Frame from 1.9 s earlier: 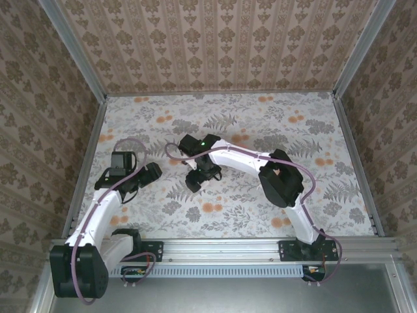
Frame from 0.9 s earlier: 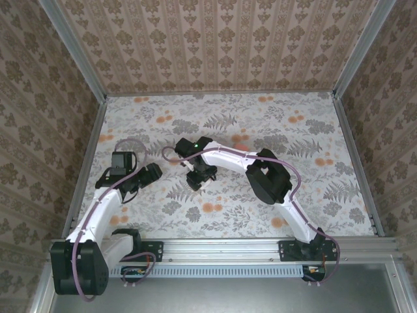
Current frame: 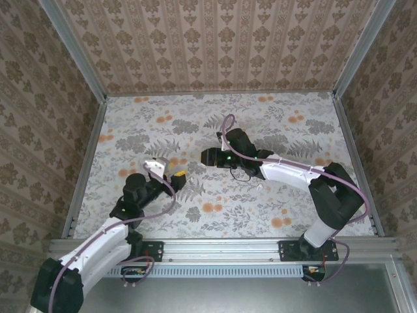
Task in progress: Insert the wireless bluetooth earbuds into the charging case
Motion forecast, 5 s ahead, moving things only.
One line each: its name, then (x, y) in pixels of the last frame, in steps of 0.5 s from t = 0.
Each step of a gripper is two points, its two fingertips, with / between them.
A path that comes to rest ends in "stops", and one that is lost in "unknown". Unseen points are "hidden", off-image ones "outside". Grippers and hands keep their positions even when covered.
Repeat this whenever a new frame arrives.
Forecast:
white charging case: hidden hidden hidden (196, 160) (195, 159) (202, 163) (209, 167) (213, 169) (213, 169) (219, 173) (220, 177)
robot's left gripper: (173, 164)/(185, 171) (189, 163)/(198, 173) (190, 160)/(198, 168) (192, 159)/(198, 164) (193, 161)/(197, 164) (197, 164)/(200, 167) (208, 168)/(209, 172) (211, 169)/(212, 173) (212, 170)/(213, 174) (211, 164)/(214, 179) (214, 175)/(217, 189)
robot's right gripper: (202, 158)/(211, 158) (196, 157)/(203, 157) (193, 159)/(200, 159) (191, 159)/(198, 158) (190, 160)/(199, 158) (208, 155)/(218, 146) (223, 169)/(229, 154) (219, 176)/(219, 163) (217, 172)/(217, 168) (223, 175)/(223, 171) (227, 182)/(227, 178)

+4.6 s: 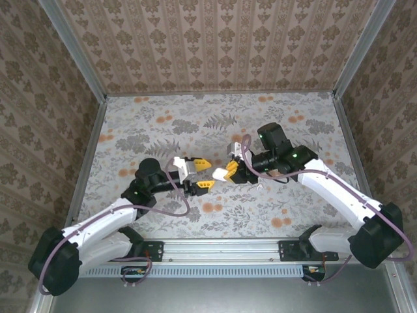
white charging case: (221, 174) (220, 178) (219, 182) (218, 184) (218, 183) (219, 181) (219, 177) (212, 168) (195, 156) (167, 151) (154, 153)
robot's left gripper: (211, 167)/(214, 182) (215, 176)/(217, 190) (216, 179)/(217, 190) (216, 181)/(217, 190) (217, 183)/(217, 188) (217, 182)/(217, 186) (217, 181)/(218, 186) (211, 171)/(212, 175) (194, 160)/(197, 162) (167, 157)/(171, 158) (155, 159)/(159, 160)
robot's right gripper: (225, 177)/(225, 173) (226, 184)/(226, 179) (224, 186)/(223, 182) (222, 186)/(222, 182) (221, 187)/(221, 176) (223, 182)/(224, 170) (226, 169)/(229, 156) (227, 167)/(234, 152) (226, 160)/(235, 151) (211, 161)/(222, 154) (196, 167)/(206, 165)

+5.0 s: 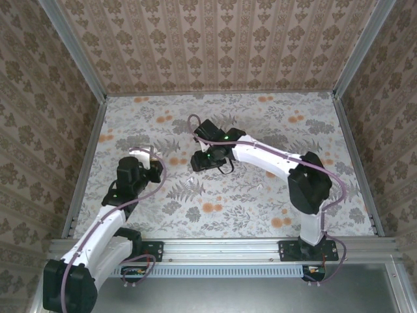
white charging case: (154, 153) (152, 155) (151, 155) (149, 155) (149, 154) (148, 154) (147, 154) (147, 154) (147, 154) (147, 154) (164, 158)
robot's left gripper: (156, 159)/(159, 160) (151, 159)/(155, 159) (149, 158)/(153, 158) (148, 158)/(152, 158) (147, 158)/(151, 158) (146, 158)/(150, 158) (146, 158)/(150, 158) (146, 158)/(150, 158) (145, 158)/(149, 158) (146, 158)/(150, 158) (160, 162)/(164, 162)
robot's right gripper: (196, 167)/(207, 165) (193, 176)/(203, 177) (189, 183)/(198, 184) (185, 179)/(193, 181) (180, 173)/(188, 174) (179, 169)/(188, 170) (181, 174)/(190, 174) (181, 175)/(189, 175) (182, 175)/(188, 175) (183, 175)/(188, 175) (198, 168)/(203, 169)

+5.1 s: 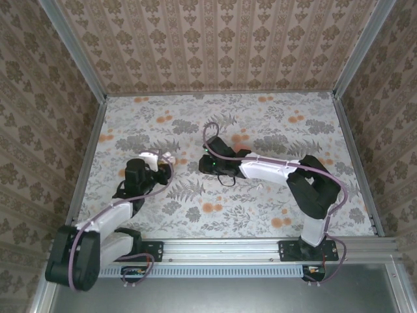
white charging case: (167, 158) (189, 160) (203, 160) (205, 160) (206, 159) (205, 159) (206, 159) (205, 158) (205, 158) (204, 159) (204, 161)
robot's left gripper: (168, 163)/(171, 164) (195, 167)/(198, 169) (206, 166)/(207, 169) (208, 165)/(209, 168) (207, 164)/(209, 167) (207, 164)/(209, 167) (208, 164)/(210, 167) (208, 162)/(210, 165) (208, 163)/(209, 165) (207, 164)/(208, 167) (206, 166)/(207, 170)
robot's right gripper: (202, 166)/(207, 167) (215, 161)/(219, 161) (212, 156)/(216, 155) (208, 155)/(212, 154) (204, 159)/(208, 157) (203, 156)/(207, 154) (202, 153)/(206, 151) (202, 153)/(206, 151) (203, 154)/(207, 152) (203, 158)/(209, 154) (208, 156)/(213, 154)

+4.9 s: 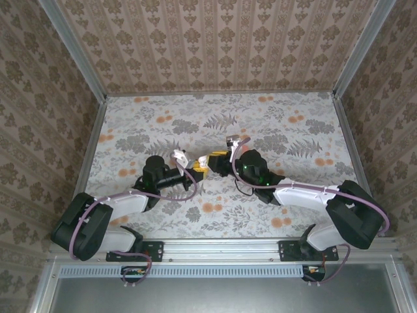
robot's right gripper: (208, 156)/(213, 154) (209, 158)/(214, 158) (211, 158)/(216, 160) (210, 160)/(215, 162) (209, 161)/(213, 163) (207, 160)/(211, 161) (206, 160)/(210, 162) (206, 162)/(209, 163) (206, 161)/(208, 162) (204, 163)/(207, 163) (206, 159)/(210, 158)

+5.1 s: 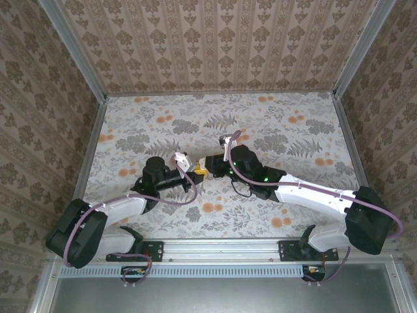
white charging case: (205, 162) (205, 160) (205, 160) (206, 158) (207, 158) (206, 161) (208, 169) (210, 176) stops
white earbud: hidden hidden hidden hidden hidden (206, 164) (209, 171) (212, 178) stops
robot's left gripper: (206, 167)/(208, 171) (206, 165)/(208, 168) (207, 165)/(208, 168) (207, 163)/(209, 166) (208, 162)/(209, 165) (207, 165)/(208, 169) (208, 174)/(210, 178) (207, 179)/(209, 183) (205, 180)/(207, 184) stops
robot's right gripper: (206, 158)/(209, 158) (203, 159)/(206, 158) (204, 157)/(208, 156) (204, 157)/(208, 155) (203, 161)/(209, 157) (207, 156)/(215, 151) (223, 158)/(231, 157) (243, 161)/(251, 162) (257, 178)/(266, 180) (257, 185)/(266, 186) (257, 186)/(265, 188)

